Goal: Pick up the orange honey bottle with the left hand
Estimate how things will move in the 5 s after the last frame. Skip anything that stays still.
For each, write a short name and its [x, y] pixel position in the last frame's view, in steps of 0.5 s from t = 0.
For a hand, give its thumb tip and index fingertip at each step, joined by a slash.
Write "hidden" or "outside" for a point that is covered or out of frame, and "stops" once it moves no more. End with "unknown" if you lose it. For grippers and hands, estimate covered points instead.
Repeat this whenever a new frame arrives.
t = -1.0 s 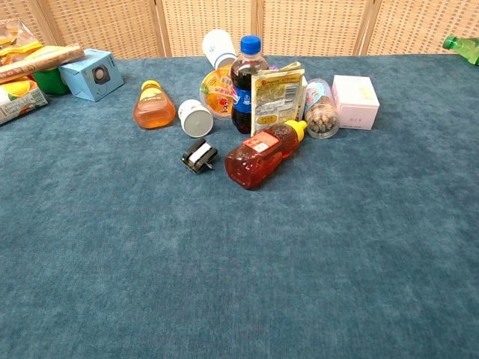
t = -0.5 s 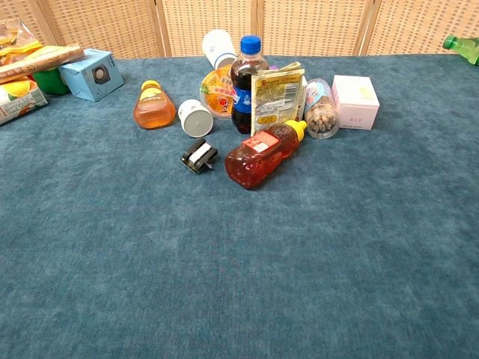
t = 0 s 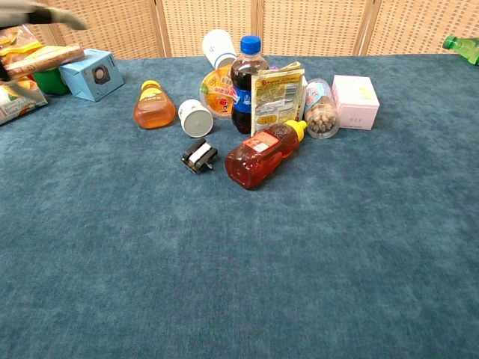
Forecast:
orange honey bottle: [153, 107] [153, 107] [153, 107] [153, 107] [119, 115] [119, 115] [120, 114] [119, 114] [102, 127] [69, 147] [62, 152]
left robot hand: [40, 99]/[85, 27] [117, 105]/[159, 49] [135, 122]/[177, 72] [127, 140]/[169, 93] [82, 145]/[129, 102] [70, 117]/[118, 72] [111, 130]/[158, 86] [102, 138]/[151, 99] [65, 155]/[125, 117] [23, 164]/[96, 127] [9, 134]/[92, 100]

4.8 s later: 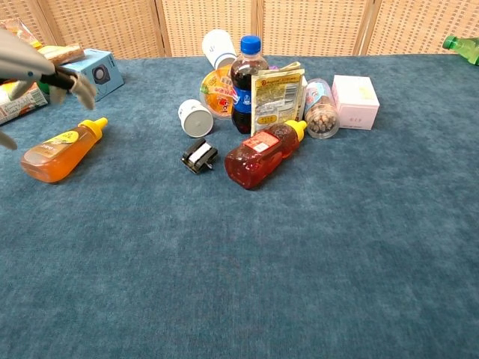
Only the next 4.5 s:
orange honey bottle: [62, 152] [62, 152] [62, 152] [62, 152] [62, 152] [68, 151] [71, 136] [74, 106] [69, 49] [99, 2]
left robot hand: [16, 147]/[94, 107] [0, 114]/[90, 90] [8, 140]/[100, 118] [16, 153]/[108, 138] [22, 158]/[106, 152] [31, 162]/[97, 159] [35, 148]/[96, 141] [34, 113]/[95, 97] [25, 55]/[88, 32] outside

